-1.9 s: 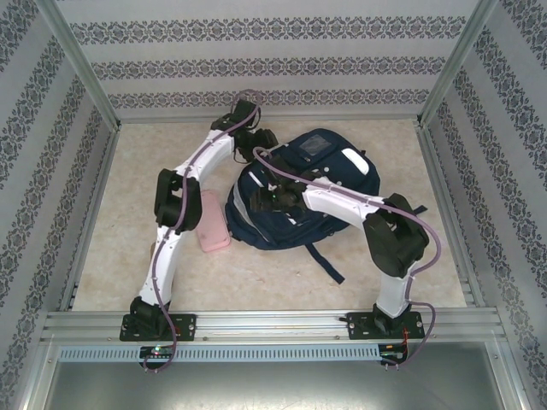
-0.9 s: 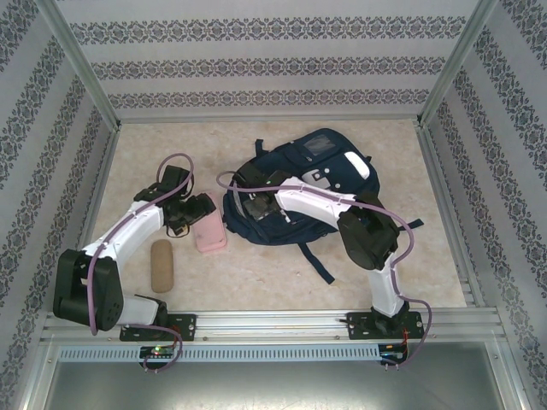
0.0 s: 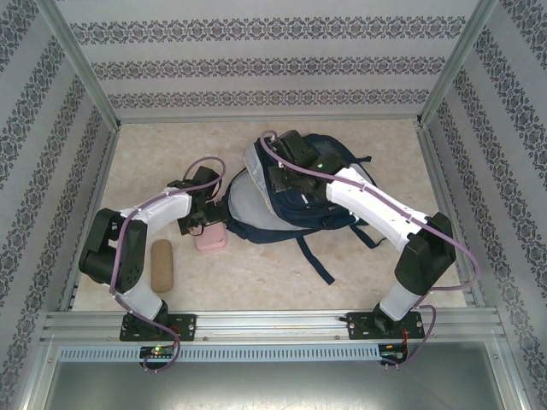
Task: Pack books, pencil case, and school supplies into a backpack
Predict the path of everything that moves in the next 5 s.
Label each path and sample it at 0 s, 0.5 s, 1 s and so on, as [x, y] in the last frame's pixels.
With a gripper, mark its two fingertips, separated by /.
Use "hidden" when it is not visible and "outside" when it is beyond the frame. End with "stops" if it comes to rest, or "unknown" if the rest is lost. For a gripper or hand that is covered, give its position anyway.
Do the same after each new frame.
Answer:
pink pencil case: [208, 221] [210, 219] [212, 218] [210, 217] [203, 219] [199, 220] [200, 219] [219, 210] [254, 199] [268, 200] [273, 201]
left gripper: [193, 226]/[222, 217] [196, 224]/[224, 215] [199, 223]/[225, 214] [194, 222]/[214, 214] [188, 223]/[213, 216] [184, 222]/[215, 218] [184, 220]/[215, 217] [204, 213]/[232, 207] [241, 203]/[267, 193] [251, 204]/[276, 191] [242, 203]/[266, 189]
right gripper: [272, 180]/[270, 175] [273, 182]/[272, 177] [273, 183]/[272, 178] [273, 184]/[272, 179] [275, 184]/[273, 179] [276, 184]/[274, 179] [277, 183]/[276, 178] [287, 177]/[285, 172] [298, 169]/[297, 164] stops

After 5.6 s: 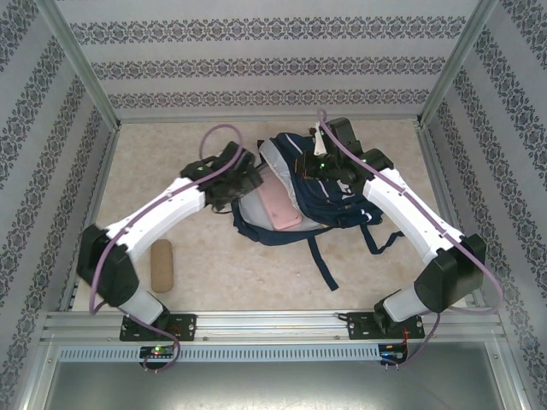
brown glasses case: [162, 266] [162, 265] [163, 265] [172, 260] [174, 258] [183, 250] [215, 228] [247, 207] [252, 204] [259, 203] [258, 205]
left gripper: [231, 202]/[254, 185] [190, 237]/[214, 219] [150, 272]/[174, 252] [159, 270]/[184, 251] [162, 267]/[188, 251] [172, 255]/[194, 245] [205, 233]/[226, 223] [238, 211]/[258, 202] [243, 208]/[264, 199] [250, 208]/[269, 198] [231, 213]/[253, 202]
right gripper: [298, 169]/[297, 164] [293, 170]/[292, 165] [288, 172]/[287, 167] [287, 172]/[286, 166] [284, 171]/[284, 166] [284, 171]/[283, 166] [284, 172]/[283, 167] [285, 172]/[284, 167] [285, 173]/[284, 167] [285, 173]/[284, 167] [281, 176]/[280, 165]

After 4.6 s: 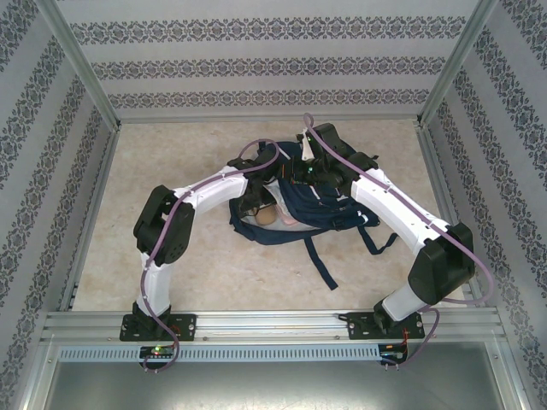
navy blue backpack: [304, 191] [305, 192] [307, 190] [309, 189] [299, 186] [272, 177] [272, 175] [272, 175] [274, 174] [278, 171] [284, 168]
left gripper: [251, 208]/[271, 197] [226, 214]/[249, 203] [227, 188]/[246, 179] [257, 167]/[272, 163] [254, 180]/[258, 178] [241, 211]/[245, 208] [248, 217]/[260, 212] [224, 215]/[236, 207] [227, 210]/[235, 204] [235, 207]/[238, 203] [242, 204]/[246, 201]
right gripper: [285, 173]/[284, 167] [280, 177]/[279, 164] [287, 191]/[287, 178] [308, 223]/[309, 211] [313, 213]/[313, 208] [319, 182]/[319, 177] [300, 188]/[300, 178] [279, 214]/[277, 201] [263, 229]/[259, 217] stops

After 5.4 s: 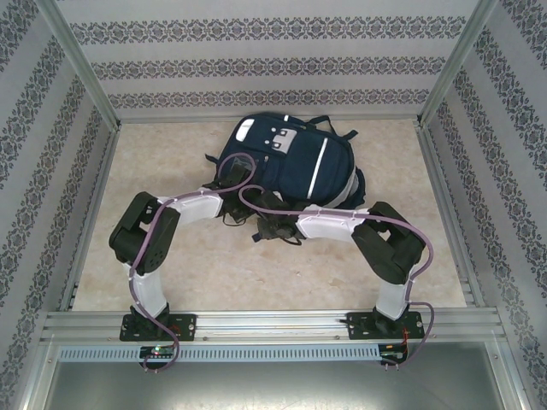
navy blue backpack: [288, 165] [294, 160] [294, 160] [295, 159] [295, 159] [294, 160] [284, 165] [275, 170] [272, 172] [271, 172] [260, 178]
left gripper: [249, 202]/[252, 199] [256, 198]/[259, 195] [256, 198]/[259, 195] [256, 197]/[259, 194] [256, 197]/[259, 194] [253, 197]/[257, 194] [238, 197]/[241, 193] [220, 200]/[229, 192] [256, 223]/[269, 209] [279, 227]/[285, 220] [238, 227]/[242, 223]
right gripper: [263, 225]/[261, 215] [268, 213]/[265, 204] [268, 212]/[266, 204] [267, 208]/[265, 203] [267, 208]/[265, 203] [290, 215]/[289, 211] [309, 220]/[308, 216] [309, 226]/[308, 222] [303, 231]/[302, 227] stops

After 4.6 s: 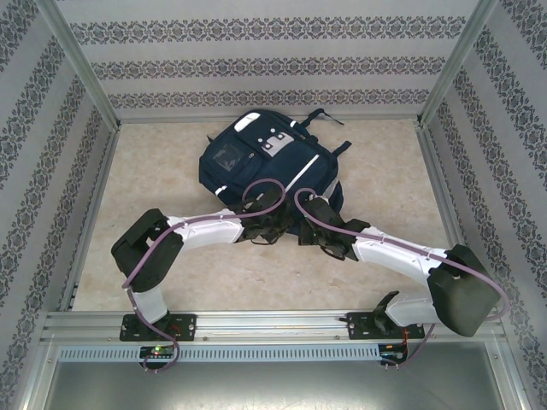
navy blue backpack: [271, 172] [256, 179] [242, 183] [242, 183] [242, 183] [243, 182] [247, 182] [251, 181] stops
left gripper: [283, 226]/[286, 222] [228, 224]/[232, 220] [192, 212]/[195, 207] [209, 221]/[214, 215] [226, 231]/[233, 223] [241, 235]/[248, 226] [250, 231]/[256, 223] [259, 227]/[265, 220] [239, 220]/[249, 217] [175, 209]/[196, 214] [150, 210]/[178, 210]
right gripper: [302, 232]/[301, 228] [296, 232]/[296, 226] [285, 232]/[285, 220] [283, 229]/[283, 219] [280, 226]/[280, 218] [283, 218]/[283, 210] [293, 200]/[294, 191] [304, 182]/[305, 172] [317, 179]/[319, 168] [336, 199]/[337, 186] [347, 205]/[348, 192]

